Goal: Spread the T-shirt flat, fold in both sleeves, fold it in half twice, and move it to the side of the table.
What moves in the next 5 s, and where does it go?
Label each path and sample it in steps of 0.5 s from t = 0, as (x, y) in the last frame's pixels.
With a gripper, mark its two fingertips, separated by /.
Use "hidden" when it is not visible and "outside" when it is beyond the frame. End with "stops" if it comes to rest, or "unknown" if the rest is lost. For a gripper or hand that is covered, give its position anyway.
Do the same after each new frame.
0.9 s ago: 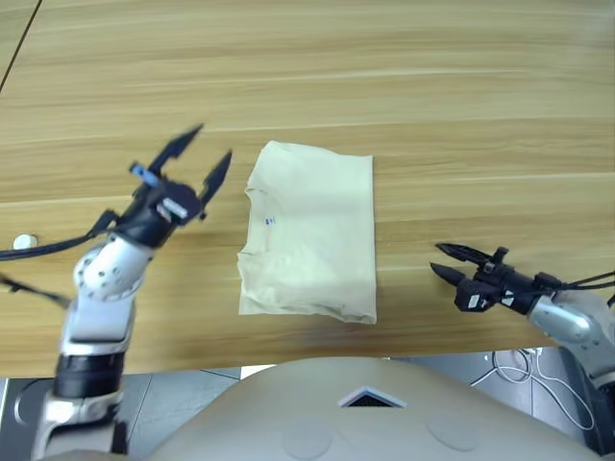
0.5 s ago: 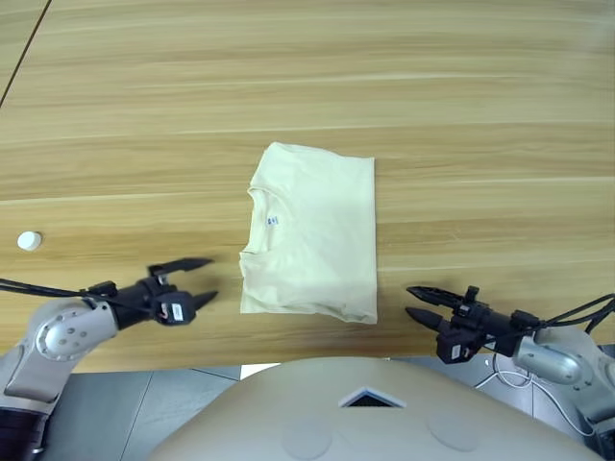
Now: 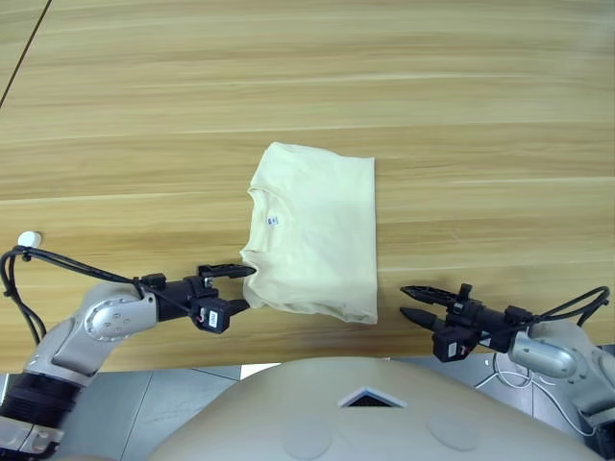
pale yellow T-shirt: (310, 233) (310, 233) (310, 233) (310, 233) (310, 233) (310, 233) (315, 236) (320, 239) (321, 243) (324, 248) (324, 237)
left gripper: (257, 270)/(253, 303) (205, 233)/(210, 264) (263, 243)/(266, 275) (268, 251)/(269, 283) (260, 258)/(259, 290) (251, 265)/(249, 298) (257, 283)/(255, 311) (265, 299)/(263, 319) (272, 311)/(269, 320) (277, 318)/(274, 324) (273, 283)/(272, 291)
right gripper: (400, 288)/(400, 308) (402, 284)/(401, 303) (402, 280)/(402, 299) (403, 278)/(402, 297) (404, 276)/(402, 295) (404, 274)/(403, 293) (397, 281)/(397, 301) (390, 289)/(392, 307) (387, 297)/(392, 309) (390, 301)/(396, 311) (387, 261)/(390, 273)

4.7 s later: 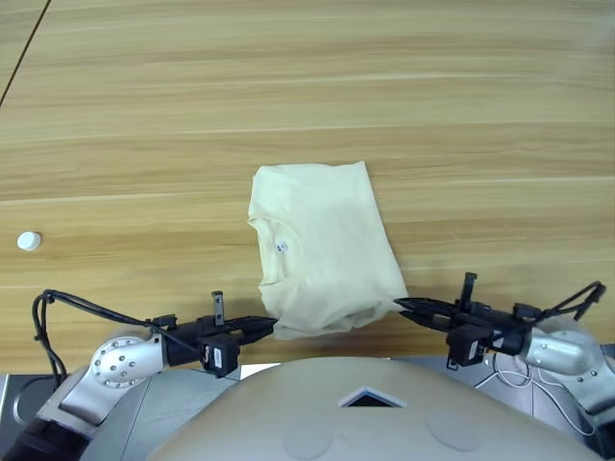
pale yellow T-shirt: (325, 251) (323, 227) (322, 204) (320, 194) (319, 192) (315, 193) (312, 193) (310, 193) (332, 165) (457, 173) (605, 208)
left gripper: (279, 320)/(275, 327) (270, 259)/(270, 267) (261, 197)/(265, 207) (246, 155)/(257, 167) (226, 126)/(247, 138) (237, 120)/(253, 136) (249, 115)/(260, 133) (190, 84)/(210, 99) (141, 83)/(168, 86) (139, 108)/(163, 103) (168, 105)/(192, 100)
right gripper: (393, 301)/(399, 312) (383, 234)/(384, 246) (374, 167)/(369, 180) (362, 140)/(352, 157) (348, 138)/(334, 161) (340, 155)/(329, 177) (333, 172)/(323, 193) (341, 141)/(326, 158) (366, 124)/(345, 134) (476, 163)/(457, 169) (571, 159)/(551, 162)

